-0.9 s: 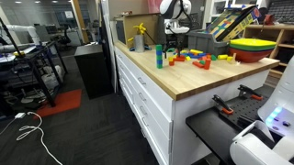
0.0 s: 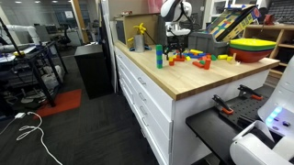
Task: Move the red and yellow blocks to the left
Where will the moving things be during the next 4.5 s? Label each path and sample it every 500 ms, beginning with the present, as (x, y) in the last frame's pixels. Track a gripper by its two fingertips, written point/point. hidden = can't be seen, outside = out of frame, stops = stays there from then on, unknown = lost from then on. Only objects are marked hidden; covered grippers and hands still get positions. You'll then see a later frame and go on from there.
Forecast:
gripper: (180, 59)/(168, 60) (182, 59)/(170, 60) (181, 59)/(169, 60) (181, 58)/(169, 59) (180, 53)/(168, 53) (185, 45)/(173, 46) (192, 39)/(179, 42) (193, 32)/(181, 35) (194, 22)/(182, 24) (198, 10)/(185, 12)

